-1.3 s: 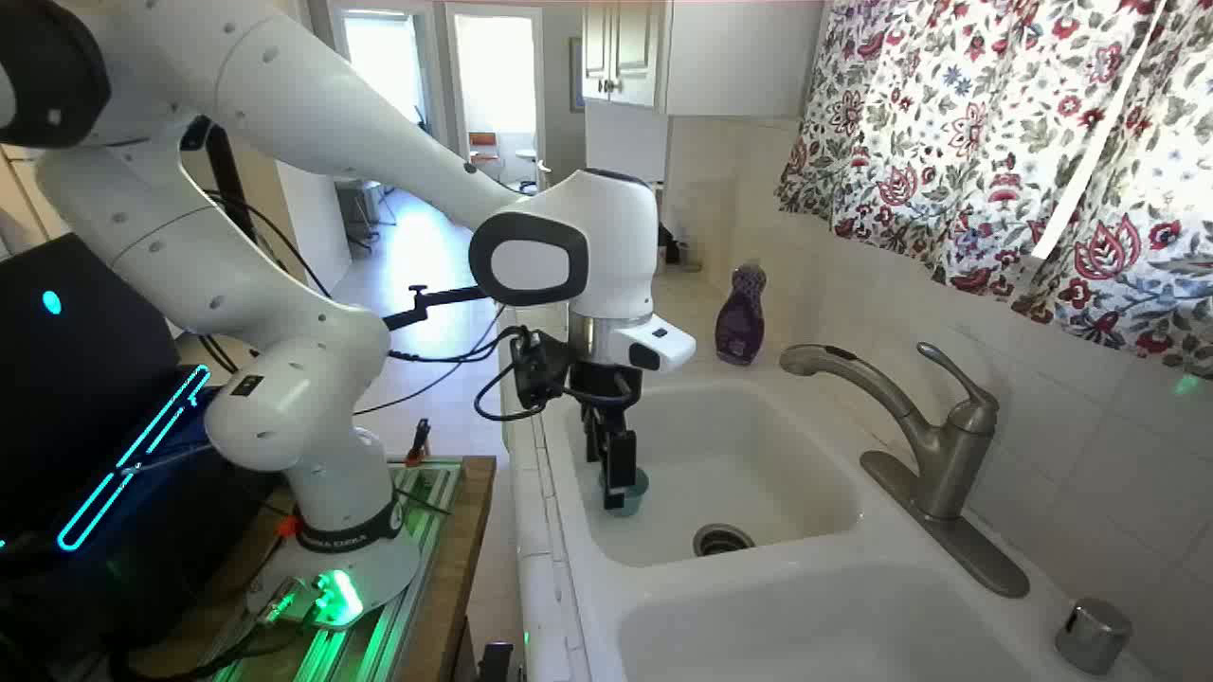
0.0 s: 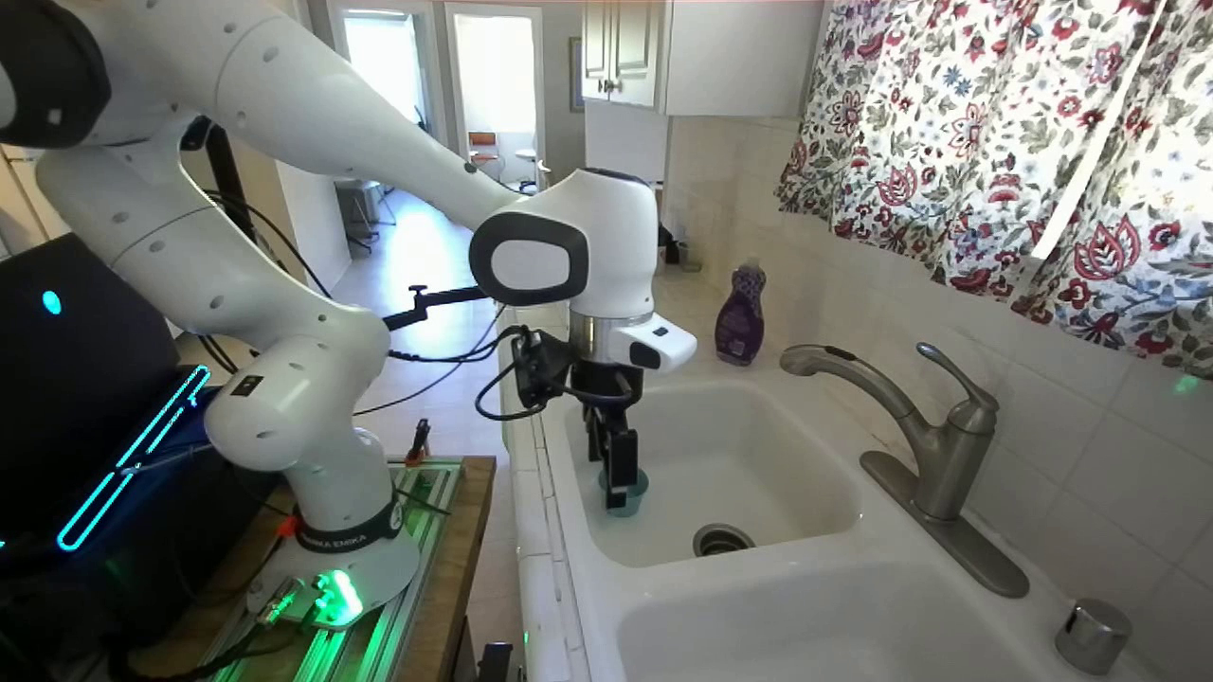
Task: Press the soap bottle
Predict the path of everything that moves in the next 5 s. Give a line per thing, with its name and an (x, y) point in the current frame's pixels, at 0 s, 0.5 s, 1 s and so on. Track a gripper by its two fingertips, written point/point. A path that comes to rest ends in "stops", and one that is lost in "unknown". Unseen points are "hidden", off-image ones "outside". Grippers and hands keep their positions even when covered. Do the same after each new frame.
gripper: (616, 504)/(599, 462) (662, 512)/(649, 465) (757, 619)/(748, 540) (974, 678)/(946, 577) outside/(1191, 645) outside outside outside outside outside outside

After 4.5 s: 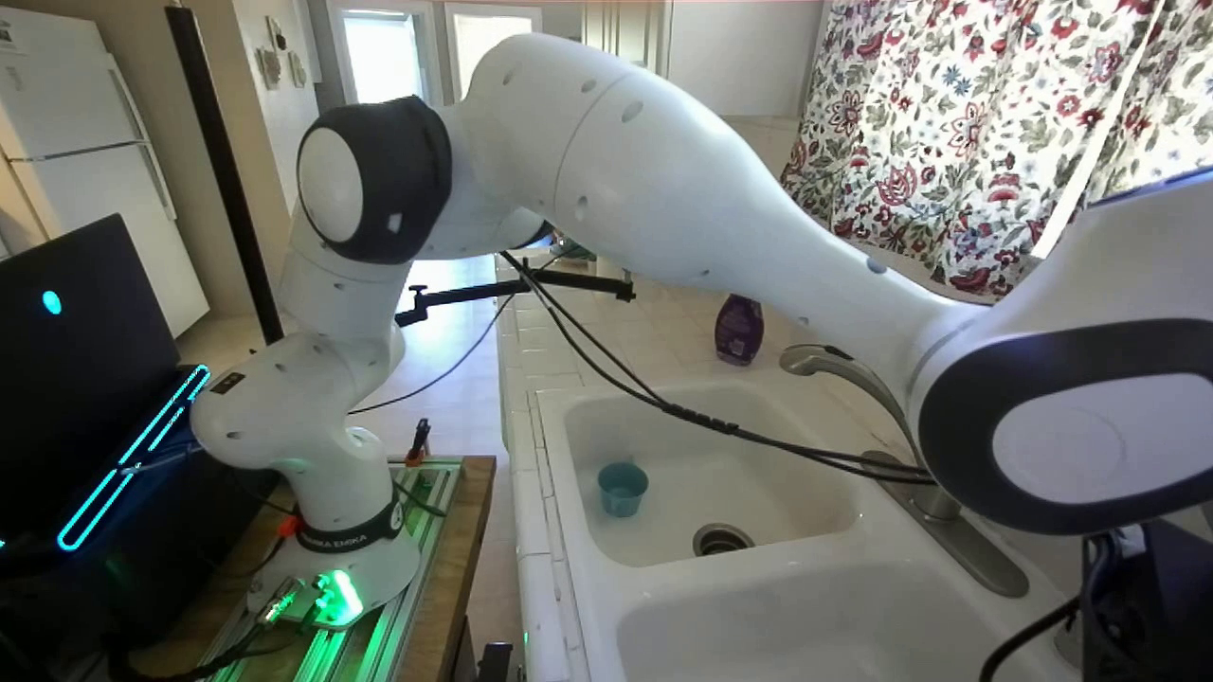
gripper: outside outside outside outside outside outside outside outside outside outside/(1165, 553) (1119, 630)/(1068, 513)

